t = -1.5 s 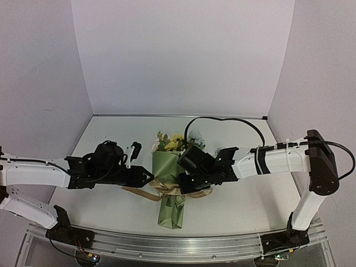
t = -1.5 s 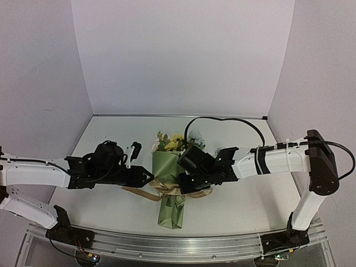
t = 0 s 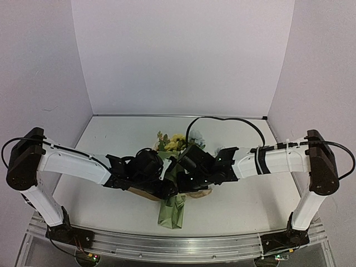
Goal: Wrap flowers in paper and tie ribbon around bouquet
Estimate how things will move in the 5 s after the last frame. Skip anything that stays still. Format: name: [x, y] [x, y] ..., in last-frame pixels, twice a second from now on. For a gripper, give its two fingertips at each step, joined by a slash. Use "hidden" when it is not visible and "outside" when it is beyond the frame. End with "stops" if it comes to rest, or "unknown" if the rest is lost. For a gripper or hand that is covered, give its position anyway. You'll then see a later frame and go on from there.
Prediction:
left gripper: [177, 191]/[175, 195] [175, 191]/[172, 195] [174, 188]/[172, 193] [175, 188]/[173, 192] [176, 187]/[174, 191] [177, 186]/[176, 190] [177, 186]/[175, 190] [177, 186]/[175, 190] [177, 185]/[175, 189] [175, 185]/[173, 189] [172, 183]/[171, 186]

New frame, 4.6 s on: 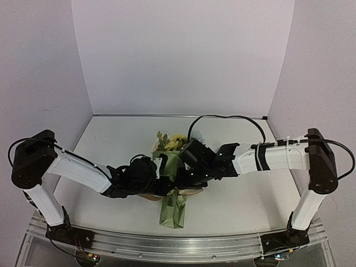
left gripper: [175, 185]/[172, 189] [172, 182]/[170, 186] [172, 182]/[170, 186] [172, 182]/[170, 186] [172, 182]/[170, 186] [172, 182]/[171, 186] [172, 183]/[171, 186] [172, 184]/[170, 187] [171, 180]/[170, 183] [172, 168]/[170, 171] [175, 175]/[172, 177]
right gripper: [176, 184]/[177, 187] [174, 191]/[176, 195] [171, 186]/[173, 190] [170, 183]/[171, 187] [170, 183]/[172, 187] [172, 182]/[174, 186] [171, 184]/[173, 188] [172, 188]/[173, 192] [172, 190]/[174, 194] [172, 192]/[174, 196] [174, 194]/[176, 199]

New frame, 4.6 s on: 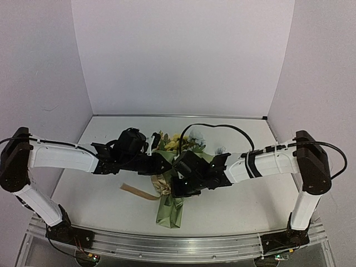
left gripper: [172, 166]/[170, 169] [175, 177]/[173, 180] [176, 182]/[173, 185] [175, 184]/[173, 187] [175, 186]/[173, 189] [174, 187]/[172, 190] [173, 189]/[172, 192] [173, 190]/[171, 193] stops
right gripper: [172, 192]/[174, 196] [175, 195]/[176, 199] [176, 196]/[179, 202] [177, 196]/[180, 202] [178, 195]/[180, 201] [178, 193]/[181, 199] [178, 185]/[181, 191] [177, 179]/[181, 185] [175, 183]/[178, 188] [172, 186]/[176, 190] [172, 188]/[175, 192]

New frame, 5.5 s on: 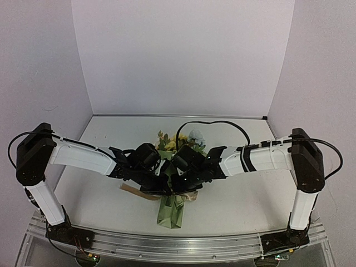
left gripper: [171, 192]/[170, 195] [172, 192]/[170, 195] [172, 192]/[170, 195] [172, 192]/[170, 195] [172, 188]/[170, 191] [169, 177]/[167, 180] [161, 175]/[159, 178] [164, 178]/[163, 180] [172, 179]/[170, 182] [184, 195]/[182, 199] [182, 191]/[180, 194]
right gripper: [172, 190]/[175, 194] [172, 189]/[175, 193] [173, 188]/[175, 192] [173, 187]/[175, 191] [172, 186]/[174, 189] [172, 185]/[174, 188] [171, 183]/[173, 186] [172, 182]/[174, 186] [174, 180]/[175, 183] [174, 177]/[175, 181] [173, 176]/[174, 180]

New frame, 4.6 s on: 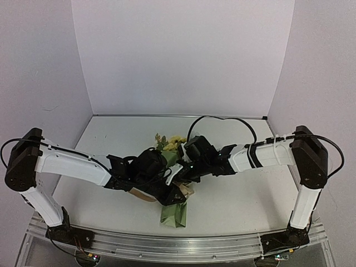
left gripper: [186, 199]/[184, 202] [180, 188]/[178, 191] [174, 177]/[173, 180] [166, 176]/[164, 179] [168, 180]/[167, 183] [170, 184]/[168, 186] [169, 176]/[167, 179] [168, 179]/[167, 182] stops
right gripper: [174, 177]/[175, 180] [172, 176]/[174, 179] [171, 175]/[173, 179] [168, 177]/[170, 179] [167, 177]/[169, 180] [166, 176]/[168, 179] [166, 176]/[168, 179] [166, 176]/[168, 179] [168, 180]/[171, 185] [170, 185]/[175, 193] [172, 189]/[178, 201]

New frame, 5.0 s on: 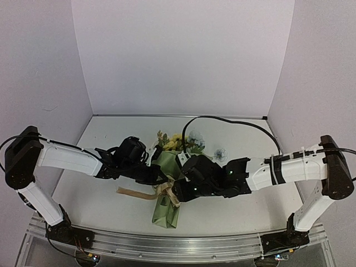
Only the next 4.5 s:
left gripper: [169, 179]/[167, 181] [168, 178]/[166, 181] [168, 178]/[166, 181] [163, 179]/[161, 182] [157, 180]/[155, 183] [152, 182]/[151, 184] [150, 184]/[149, 187] stops
right gripper: [172, 189]/[179, 200] [167, 192]/[176, 210] [167, 192]/[176, 209] [174, 193]/[180, 207] [181, 195]/[185, 205] [186, 196]/[189, 205] [188, 196]/[191, 205] [187, 191]/[190, 202] [182, 192]/[186, 203] [178, 192]/[181, 205]

